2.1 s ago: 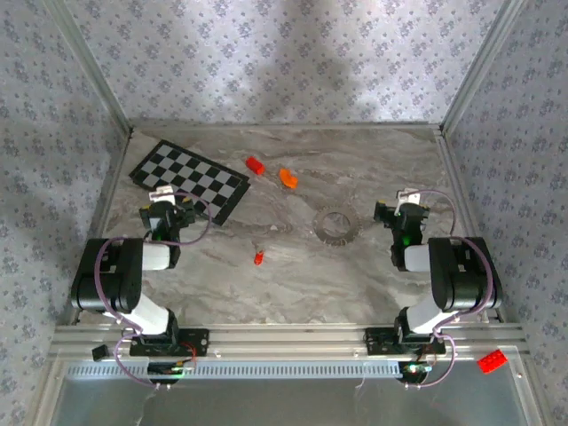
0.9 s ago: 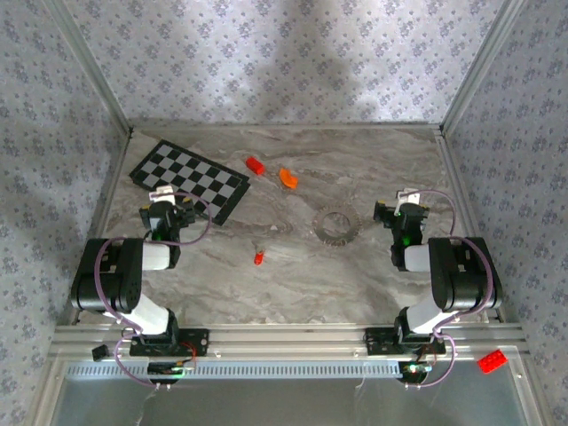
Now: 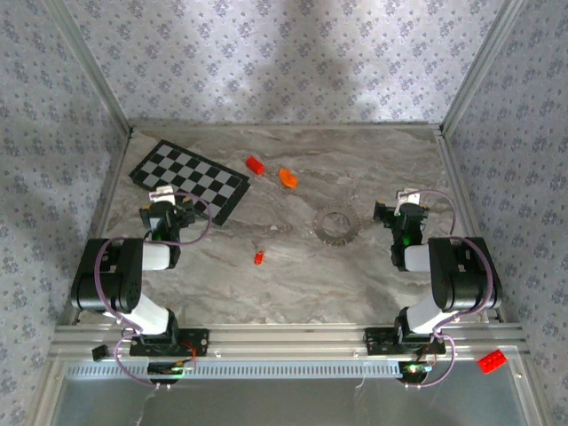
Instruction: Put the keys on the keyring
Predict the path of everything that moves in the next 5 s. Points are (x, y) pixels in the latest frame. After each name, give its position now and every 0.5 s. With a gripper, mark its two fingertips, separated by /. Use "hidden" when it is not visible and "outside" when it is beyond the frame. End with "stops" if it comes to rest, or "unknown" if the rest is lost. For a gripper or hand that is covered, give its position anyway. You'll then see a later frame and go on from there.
robot's left gripper: (152, 207)/(182, 201) (152, 207)/(182, 201) (150, 204)/(181, 198) (169, 199)/(201, 193) (216, 207)/(245, 207) (251, 216)/(278, 224) (261, 225)/(286, 234) (259, 228)/(283, 240) stops
robot's right gripper: (384, 202)/(415, 206) (384, 202)/(415, 206) (386, 197)/(417, 201) (363, 189)/(397, 189) (345, 210)/(376, 206) (339, 223)/(367, 221) (334, 239)/(348, 239) (327, 243)/(334, 243) stops

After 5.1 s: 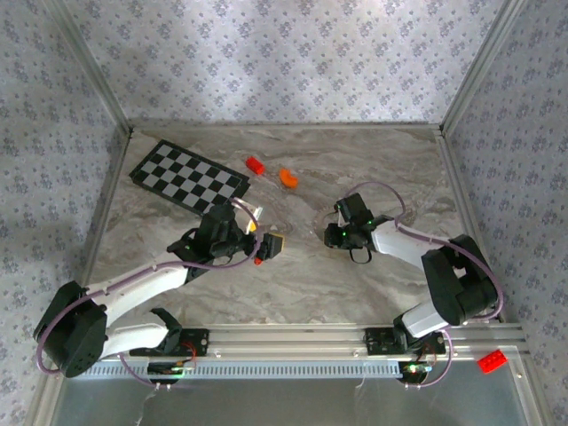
metal disc keyring with small rings: (336, 225) (336, 225) (336, 225) (336, 225) (333, 229) (330, 234) (320, 251) (304, 267) (297, 270) (301, 263) (301, 263)
robot's left gripper: (259, 225)/(282, 237) (258, 224)/(281, 237) (258, 224)/(281, 237) (258, 224)/(281, 237) (258, 224)/(281, 237) (261, 223)/(282, 238) (268, 226)/(284, 243) (274, 226)/(285, 242) (282, 242)/(284, 253) (291, 249)/(292, 259) (292, 247)/(292, 256)
robot's right gripper: (328, 239)/(334, 240) (329, 240)/(334, 240) (331, 241)/(334, 242) (331, 241)/(333, 241) (332, 242)/(332, 242) (332, 239)/(332, 239) (323, 238)/(323, 238) (310, 246)/(310, 246) (309, 244)/(309, 244) (306, 246)/(306, 245) (303, 252)/(303, 251)

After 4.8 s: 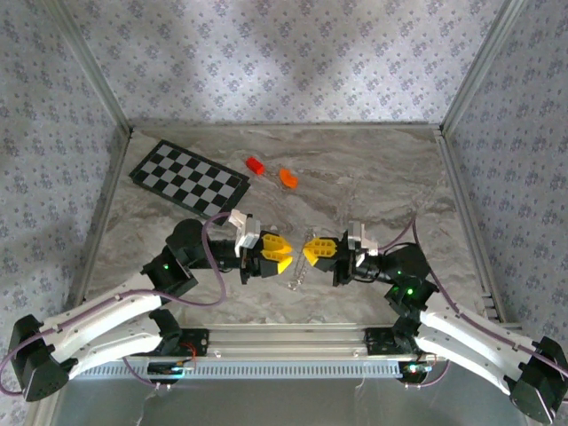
metal disc keyring with small rings: (303, 260) (298, 268) (293, 276) (297, 271) (297, 276) (295, 285) (293, 298) (290, 301) (290, 297) (294, 287) (292, 285)
robot's left gripper: (292, 248)/(292, 257) (293, 251)/(293, 259) (295, 254)/(295, 261) (297, 258)/(297, 258) (296, 258)/(296, 258) (294, 268)/(294, 268) (293, 283)/(293, 283) (294, 283)/(294, 283) (294, 280)/(294, 280) (294, 278)/(294, 278) (290, 270)/(290, 282)
robot's right gripper: (305, 249)/(305, 249) (303, 253)/(303, 253) (302, 256)/(302, 255) (301, 258)/(301, 257) (301, 258)/(301, 258) (311, 257)/(313, 245) (302, 285)/(303, 273) (299, 284)/(300, 277) (297, 286)/(298, 278) (296, 281)/(296, 281) (302, 277)/(302, 277)

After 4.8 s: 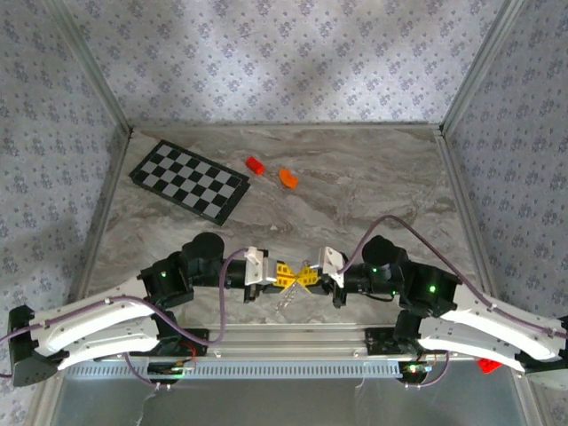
metal disc keyring with small rings: (294, 286) (289, 284) (284, 283) (285, 285) (287, 287) (290, 288) (291, 292) (292, 303) (290, 293) (292, 288) (289, 294)
robot's left gripper: (294, 275)/(294, 279) (285, 266)/(286, 283) (289, 267)/(289, 281) (289, 271)/(288, 282) (293, 277)/(293, 281) (290, 278)/(290, 278) (291, 282)/(291, 282) (290, 283)/(290, 283) (289, 281)/(289, 281) (288, 278)/(288, 278) (288, 277)/(288, 277)
robot's right gripper: (298, 278)/(298, 278) (301, 280)/(301, 280) (300, 280)/(300, 280) (299, 281)/(299, 281) (298, 282)/(298, 281) (304, 294)/(306, 264) (309, 281)/(313, 265) (312, 280)/(314, 273) (301, 284)/(301, 284) (294, 291)/(294, 291) (302, 290)/(304, 276)

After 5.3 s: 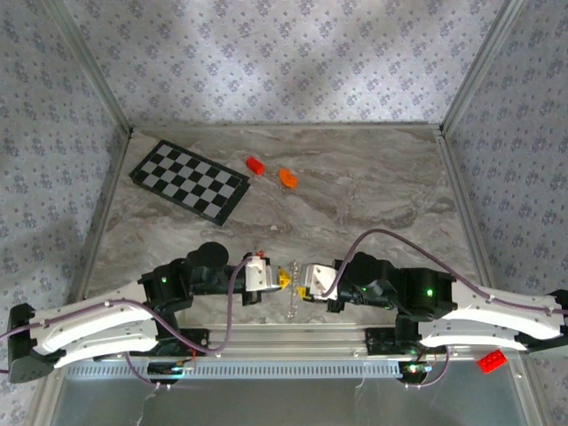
robot's right gripper: (299, 287)/(300, 275) (295, 282)/(296, 275) (293, 279)/(293, 278) (293, 285)/(293, 285) (293, 279)/(293, 279) (293, 281)/(293, 280) (293, 280)/(293, 280) (293, 281)/(293, 281) (293, 282)/(293, 281) (293, 281)/(293, 281) (303, 291)/(306, 264)

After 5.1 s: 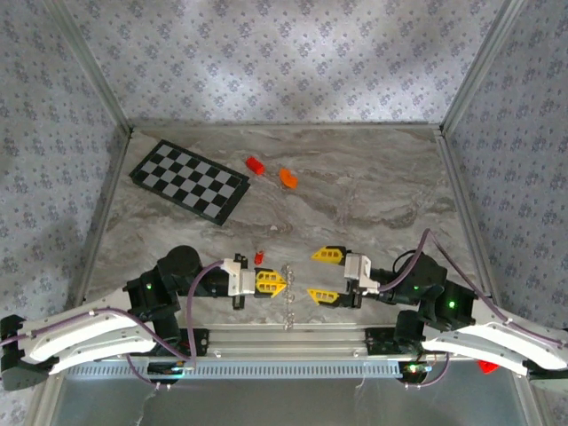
metal disc keyring with small rings: (288, 297) (285, 294) (282, 290) (278, 287) (271, 283) (259, 277) (245, 274) stops
key with red tag: (258, 254) (258, 254) (258, 254) (258, 254) (258, 254) (258, 254) (258, 254) (258, 254) (264, 258) (279, 268) (293, 278)
robot's left gripper: (285, 282)/(285, 282) (283, 282)/(283, 282) (280, 274)/(280, 274) (277, 277)/(277, 277) (266, 272)/(266, 272) (252, 260)/(252, 260) (239, 259)/(239, 259) stops
robot's right gripper: (306, 288)/(310, 259) (313, 250)/(327, 227) (308, 234)/(327, 222) (285, 232)/(303, 223) (263, 233)/(278, 226) (258, 243)/(271, 238) (259, 246)/(270, 243) (259, 249)/(267, 247) (261, 249)/(265, 248) (262, 250)/(263, 250) (290, 267)/(290, 267)

